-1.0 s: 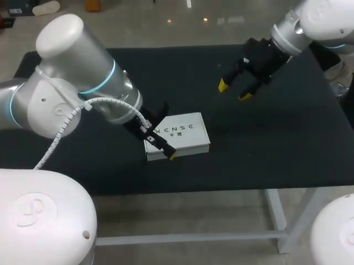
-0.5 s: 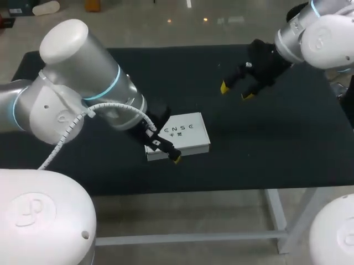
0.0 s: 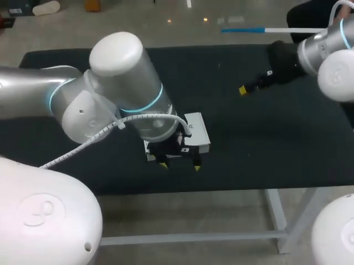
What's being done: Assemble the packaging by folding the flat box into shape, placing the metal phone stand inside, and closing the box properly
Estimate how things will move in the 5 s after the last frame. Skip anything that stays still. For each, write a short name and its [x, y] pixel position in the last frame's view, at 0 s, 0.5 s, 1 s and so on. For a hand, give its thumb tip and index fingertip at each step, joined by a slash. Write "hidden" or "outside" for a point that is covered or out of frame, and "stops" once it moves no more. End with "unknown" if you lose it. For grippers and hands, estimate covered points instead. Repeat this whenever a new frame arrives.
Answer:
white cardboard box: [176, 136] [176, 136] [176, 136] [175, 134] [173, 125] [171, 112] [169, 98] [169, 85] [169, 75] [169, 71] [169, 70]
human hand: [334, 23]/[339, 27] [341, 34]/[345, 38] [340, 33]/[345, 38] [340, 33]/[345, 38] [340, 34]/[345, 39] [340, 34]/[345, 39] [340, 34]/[345, 39] [340, 34]/[345, 39] [340, 34]/[345, 39] [340, 34]/[345, 39] [342, 36]/[337, 41]
robot's left gripper: [181, 163] [185, 164] [184, 165] [181, 159] [175, 145] [167, 130] [165, 113] [166, 98] [167, 88] [167, 84] [164, 84]
robot's right gripper: [253, 88] [256, 87] [263, 85] stops

